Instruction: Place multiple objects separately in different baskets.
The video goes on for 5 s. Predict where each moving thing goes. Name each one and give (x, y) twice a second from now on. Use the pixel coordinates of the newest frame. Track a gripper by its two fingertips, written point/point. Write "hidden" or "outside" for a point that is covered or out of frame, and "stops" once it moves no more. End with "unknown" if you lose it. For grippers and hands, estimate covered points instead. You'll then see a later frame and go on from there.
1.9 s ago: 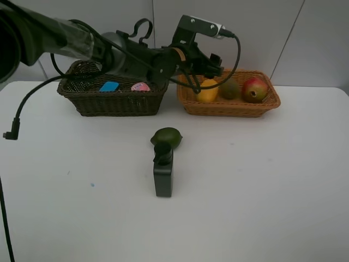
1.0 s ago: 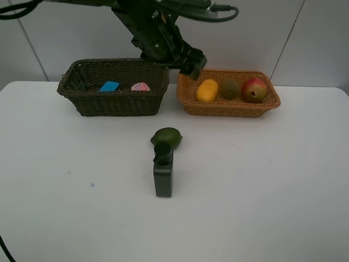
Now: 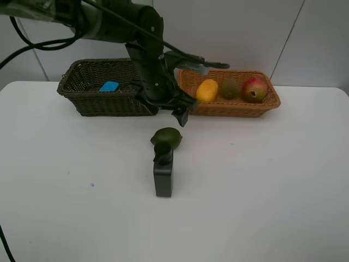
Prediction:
green lime: (166, 139) (166, 139) (166, 139) (166, 139) (167, 139) (169, 140) (170, 141) (173, 132) (184, 111) (198, 89) (216, 75)
gripper: (154, 114)/(183, 127) (155, 122)/(182, 136) (156, 133)/(180, 146) (157, 135)/(180, 150) (159, 137)/(180, 152) (162, 138)/(181, 152) (163, 138)/(181, 152) (167, 130)/(185, 143) (176, 108)/(198, 120) (189, 86)/(213, 96) (209, 77)/(227, 78)

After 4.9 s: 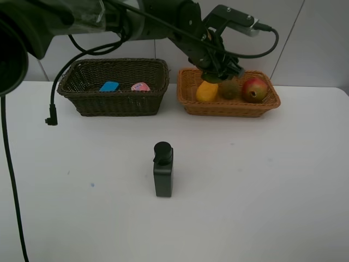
green lime: (215, 74) (220, 79) (220, 80) (219, 82) (215, 92) (214, 97) stops
gripper: (207, 75)/(226, 78) (216, 84)/(230, 78) (218, 88)/(231, 78) (219, 89)/(232, 77) (218, 88)/(233, 77) (217, 86)/(235, 78) (200, 75)/(228, 75) (173, 77)/(209, 81) (156, 83)/(196, 88) (154, 84)/(199, 89) (150, 114)/(194, 116)

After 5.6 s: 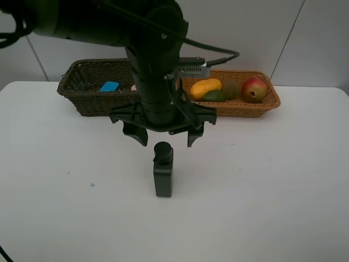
dark rectangular bottle: (164, 170) (164, 170) (164, 170) (164, 170) (164, 170) (163, 170) (167, 167) (167, 166) (157, 136) (140, 89) (123, 63)
gripper: (145, 146)/(189, 147) (147, 158)/(187, 159) (149, 165)/(188, 167) (149, 168)/(188, 169) (147, 167)/(184, 169) (153, 167)/(174, 169) (157, 163)/(178, 165) (157, 162)/(178, 164) (147, 132)/(169, 133) (128, 83)/(151, 84) (112, 57)/(133, 57)

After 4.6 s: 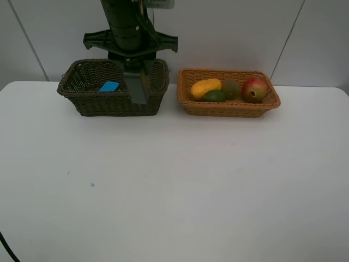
dark rectangular bottle: (136, 80) (120, 59) (110, 50) (116, 60) (111, 72) (99, 84) (94, 89) stops
gripper: (124, 73)/(147, 74) (109, 53)/(130, 53) (99, 45)/(119, 44) (106, 57)/(124, 56) (106, 61)/(127, 61) (102, 57)/(130, 60) (90, 53)/(123, 56) (71, 47)/(109, 50) (50, 46)/(91, 48) (0, 91)/(32, 85) outside

